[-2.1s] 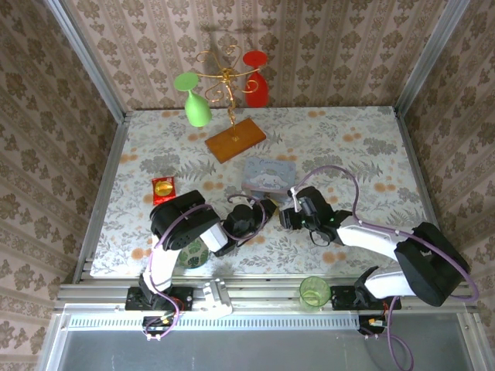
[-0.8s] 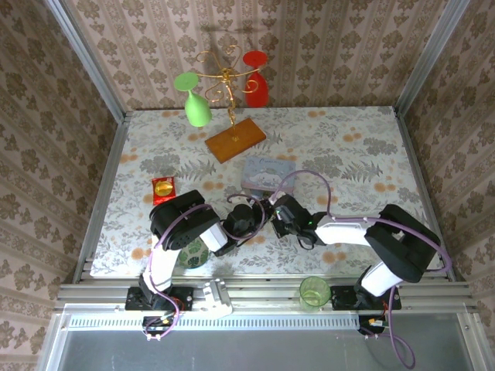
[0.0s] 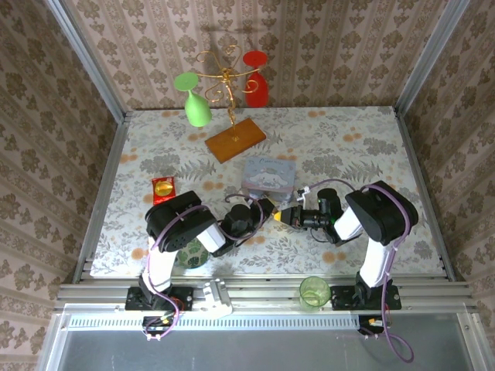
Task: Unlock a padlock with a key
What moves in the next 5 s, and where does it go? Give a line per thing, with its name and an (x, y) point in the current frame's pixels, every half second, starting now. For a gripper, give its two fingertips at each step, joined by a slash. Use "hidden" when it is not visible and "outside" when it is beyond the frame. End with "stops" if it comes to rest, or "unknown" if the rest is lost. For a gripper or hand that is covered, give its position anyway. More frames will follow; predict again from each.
robot's left gripper: (273, 201)/(274, 200) (267, 205)/(269, 202) (260, 207)/(264, 204) (259, 193)/(266, 191) (254, 194)/(260, 193) (247, 194)/(253, 193) (239, 185)/(250, 184) (247, 162)/(263, 163) (251, 171)/(263, 172) stops
robot's right gripper: (276, 213)/(276, 213) (276, 213)/(276, 213) (280, 207)/(280, 207) (280, 202)/(287, 205) (266, 204)/(277, 202) (271, 209)/(280, 206) (273, 206)/(279, 205) (286, 206)/(290, 206) (285, 209)/(289, 209) (290, 204)/(300, 204) (284, 202)/(295, 200)

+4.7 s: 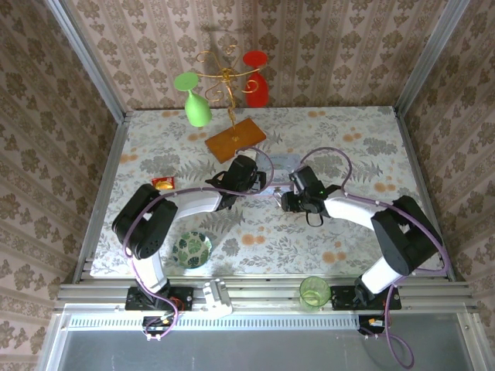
robot's left gripper: (251, 172)/(263, 173) (251, 172)/(263, 173) (252, 172)/(262, 173) (255, 174)/(265, 175) (260, 175)/(269, 176) (261, 175)/(270, 175) (260, 176)/(269, 176) stops
robot's right gripper: (285, 199)/(296, 198) (283, 203)/(293, 201) (281, 202)/(288, 201) (286, 202)/(292, 203) (290, 199)/(296, 201) (295, 181)/(297, 182) (303, 189)/(313, 193) (279, 196)/(293, 194) (275, 199)/(289, 195) (276, 196)/(283, 194) (282, 192)/(288, 192)

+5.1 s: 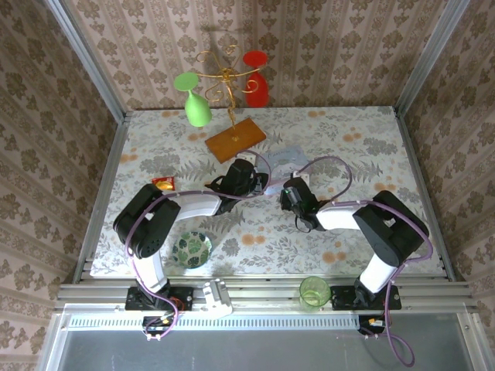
light blue tin box: (283, 171) (286, 171) (294, 175) (292, 174) (290, 175) (289, 174) (288, 174) (287, 173) (286, 172) (284, 172) (282, 172)
robot's left gripper: (257, 174)/(266, 174) (258, 174)/(266, 174) (250, 183)/(259, 184) (281, 162)/(293, 164) (279, 167)/(287, 169) (278, 167)/(286, 169) (278, 167)/(286, 168) (276, 165)/(284, 166) (275, 165)/(283, 167) (274, 165)/(283, 166) (256, 158)/(266, 160)
robot's right gripper: (286, 190)/(291, 191) (297, 187)/(300, 187) (301, 189)/(304, 190) (292, 194)/(293, 195) (307, 190)/(308, 190) (286, 199)/(299, 200) (285, 202)/(300, 199) (288, 194)/(297, 193) (310, 187)/(319, 189) (322, 169)/(339, 175) (317, 167)/(328, 170)

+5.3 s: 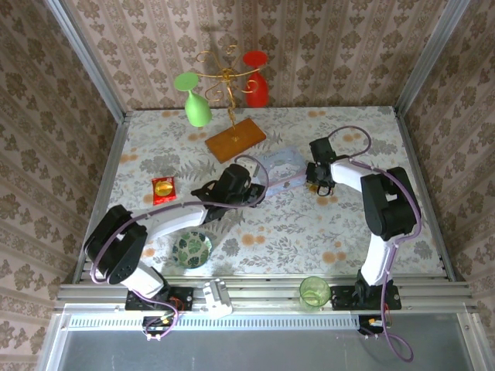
brass padlock: (312, 186) (311, 198) (312, 212) hidden (312, 212) (308, 213) (309, 217) (315, 222) stops
robot's left gripper: (253, 183)/(263, 185) (243, 185)/(254, 187) (237, 191)/(247, 193) (234, 196)/(245, 197) (232, 197)/(244, 198) (230, 198)/(242, 199) (230, 197)/(242, 198) (231, 196)/(243, 197) (183, 177)/(212, 176) (145, 190)/(173, 189) (145, 178)/(172, 176)
robot's right gripper: (313, 174)/(319, 176) (308, 191)/(314, 192) (315, 210)/(330, 211) (312, 207)/(328, 214) (313, 198)/(329, 208) (305, 200)/(318, 202) (307, 213)/(317, 213) (311, 223)/(321, 220) (301, 196)/(325, 190) (332, 184)/(359, 183) (332, 174)/(358, 175)

